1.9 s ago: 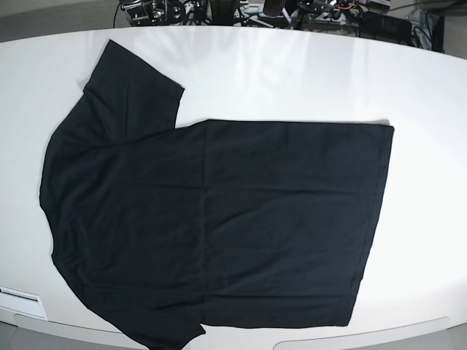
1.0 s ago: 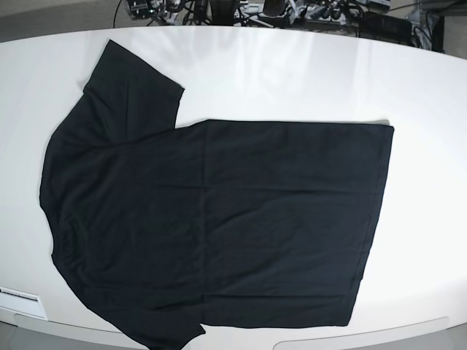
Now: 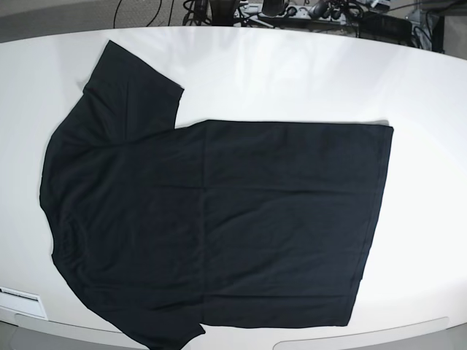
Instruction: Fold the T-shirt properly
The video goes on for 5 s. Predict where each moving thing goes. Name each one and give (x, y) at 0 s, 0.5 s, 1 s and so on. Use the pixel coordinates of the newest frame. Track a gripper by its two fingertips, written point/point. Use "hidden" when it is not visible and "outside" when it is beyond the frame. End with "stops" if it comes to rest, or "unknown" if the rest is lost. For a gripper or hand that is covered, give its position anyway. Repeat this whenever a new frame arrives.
black T-shirt: (204, 211) (204, 211) (204, 211) (204, 211) (204, 211) (204, 211) (204, 211) (204, 212) (204, 212) (204, 211) (202, 202)
robot's left gripper: outside (367, 23)/(366, 22) (369, 62)/(369, 62) (374, 96)/(374, 96) (400, 107)/(399, 85) (391, 101)/(394, 82) (368, 122)/(368, 103) (367, 130)/(367, 128) stops
robot's right gripper: outside outside (99, 40)/(98, 40) (137, 64)/(136, 64) (148, 56)/(147, 57) (149, 56)/(147, 57) (149, 55)/(147, 56) (158, 45)/(140, 60) (156, 45)/(136, 62) (150, 57)/(132, 72) (129, 79)/(126, 81)

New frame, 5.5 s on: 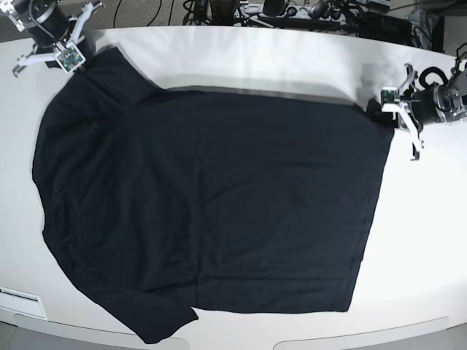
black T-shirt: (200, 194) (197, 159) (195, 146) (194, 172) (194, 176) (193, 182) stops
robot's left gripper: (370, 116)/(370, 114) (373, 71)/(374, 69) (368, 45)/(368, 43) (368, 116)/(369, 115) (352, 138)/(352, 137) (358, 161)/(358, 160) (352, 161)/(352, 159) (354, 169)/(353, 167) (355, 169)/(354, 168) (377, 179)/(367, 169) (354, 176)/(354, 176)
robot's right gripper: (90, 72)/(87, 74) (90, 23)/(87, 25) (77, 10)/(75, 11) (64, 91)/(62, 93) (75, 131)/(73, 133) (86, 152)/(84, 154) (80, 160)/(78, 162) (77, 172)/(75, 174) (77, 173)/(75, 175) (78, 179)/(59, 195) (85, 163)/(84, 164)

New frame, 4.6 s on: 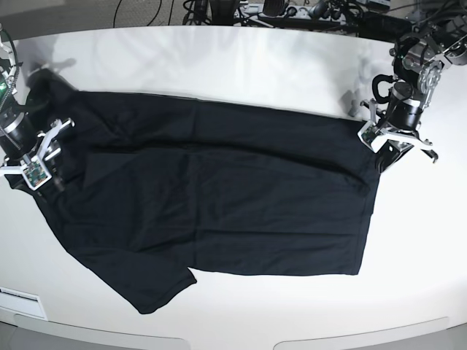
black T-shirt: (193, 185) (193, 185) (196, 181) (200, 163) (199, 141) (196, 125) (193, 112) stops
robot's left gripper: (373, 169)/(373, 169) (349, 183)/(349, 182) (336, 152)/(336, 151) (346, 114)/(346, 113) (343, 93)/(343, 92) (341, 70)/(341, 70) (343, 72)/(343, 72) (359, 131)/(359, 131) (406, 225)/(405, 225) (404, 197)/(388, 202) (358, 190)/(343, 190)
robot's right gripper: (73, 183)/(56, 197) (83, 161)/(82, 162) (80, 122)/(79, 122) (88, 90)/(87, 91) (65, 68)/(65, 69) (57, 45)/(56, 46) (60, 56)/(59, 57) (56, 81)/(55, 82) (56, 82)/(55, 83) (54, 97)/(53, 98) (53, 108)/(52, 109)

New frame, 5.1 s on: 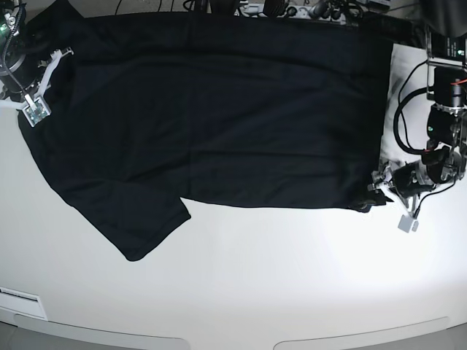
black T-shirt: (193, 112) (193, 112) (193, 112) (194, 113) (195, 116) (201, 125) (206, 120) (212, 112) (215, 104) (215, 94) (213, 90)
robot's left gripper: (357, 189)/(342, 189) (349, 187)/(348, 187) (349, 187)/(348, 187) (348, 187)/(348, 187) (356, 203)/(355, 203) (355, 220)/(354, 220) (366, 211)/(365, 211) (374, 206)/(373, 205) (394, 203)/(393, 202) (387, 169)/(387, 169) (389, 157)/(378, 148)
robot's right gripper: (53, 108)/(52, 109) (53, 171)/(31, 181) (61, 208)/(46, 204) (87, 211)/(77, 206) (82, 219)/(81, 219) (92, 230)/(91, 231) (87, 201)/(86, 202) (67, 189)/(66, 190) (73, 170)/(72, 171) (78, 141)/(77, 142) (81, 151)/(74, 159)

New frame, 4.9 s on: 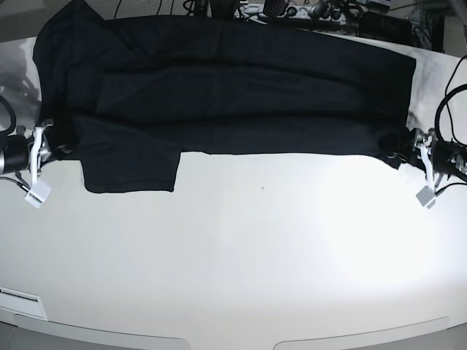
black T-shirt: (213, 90) (213, 90) (214, 90) (215, 90) (217, 85) (220, 85) (220, 85) (220, 85) (220, 85) (220, 85) (225, 81)
robot's left gripper: (389, 156)/(378, 148) (389, 156)/(378, 148) (389, 157)/(378, 148) (390, 158)/(378, 150) (390, 159)/(378, 151) (390, 159)/(378, 151) (390, 159)/(378, 150) (405, 168)/(393, 160) (442, 209)/(430, 205) (449, 211)/(437, 208) (450, 212)/(437, 209)
robot's right gripper: (82, 140)/(75, 148) (105, 176)/(87, 191) (124, 177)/(105, 182) (136, 184)/(134, 185) (158, 134)/(157, 137) (149, 85)/(148, 89) (123, 80)/(107, 102) (145, 119)/(144, 120) (154, 133)/(153, 134) (184, 132)/(183, 133) (223, 100)/(223, 101)

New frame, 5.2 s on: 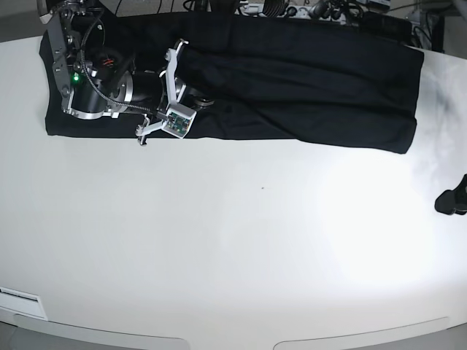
black T-shirt: (228, 79) (228, 79) (228, 79) (228, 79) (228, 79) (224, 92) (212, 100) (198, 106) (184, 112) stops
robot's left gripper: (450, 213)/(437, 210) (449, 212)/(437, 209) (421, 194)/(420, 194) (411, 181)/(411, 181) (418, 149)/(417, 149) (440, 166)/(440, 166) (439, 165)/(439, 165) (429, 150)/(426, 151) (402, 142)/(392, 145) (362, 139)/(354, 140) (330, 130)/(321, 128)
robot's right gripper: (216, 99)/(215, 100) (148, 152)/(147, 153) (145, 145)/(144, 146) (80, 147)/(79, 148) (109, 119)/(108, 120) (126, 111)/(125, 112) (84, 132)/(83, 132) (82, 157)/(58, 158) (31, 140)/(9, 137) (29, 138)/(6, 135) (29, 137)/(7, 134)

